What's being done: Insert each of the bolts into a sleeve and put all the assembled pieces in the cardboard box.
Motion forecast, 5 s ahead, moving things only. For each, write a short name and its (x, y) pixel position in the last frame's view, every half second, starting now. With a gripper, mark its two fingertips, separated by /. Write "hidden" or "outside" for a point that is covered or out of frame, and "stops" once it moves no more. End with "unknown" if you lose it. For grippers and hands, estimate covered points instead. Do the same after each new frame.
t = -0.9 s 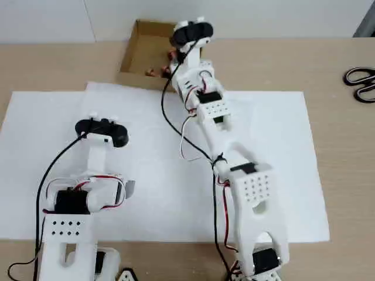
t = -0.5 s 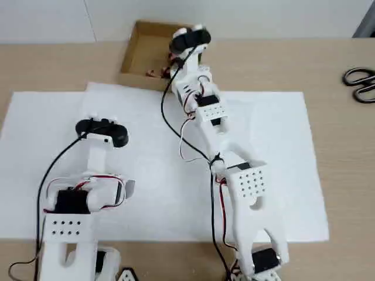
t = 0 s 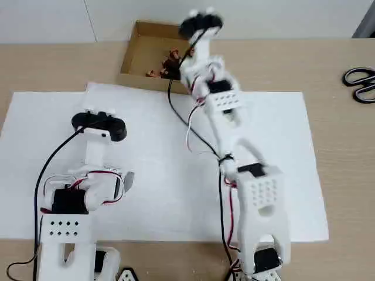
left gripper: (92, 170)/(133, 173) (90, 149)/(133, 149) (90, 147)/(133, 146) (90, 146)/(133, 145) (92, 147)/(136, 146) (91, 158)/(133, 156) (78, 166)/(121, 163) (77, 167)/(120, 164) (75, 169)/(120, 164) stops
right gripper: (185, 57)/(201, 54) (216, 63)/(248, 60) (255, 131)/(293, 130) (306, 155)/(334, 166) (294, 158)/(320, 168) (251, 166)/(280, 171) (243, 171)/(272, 174) stops

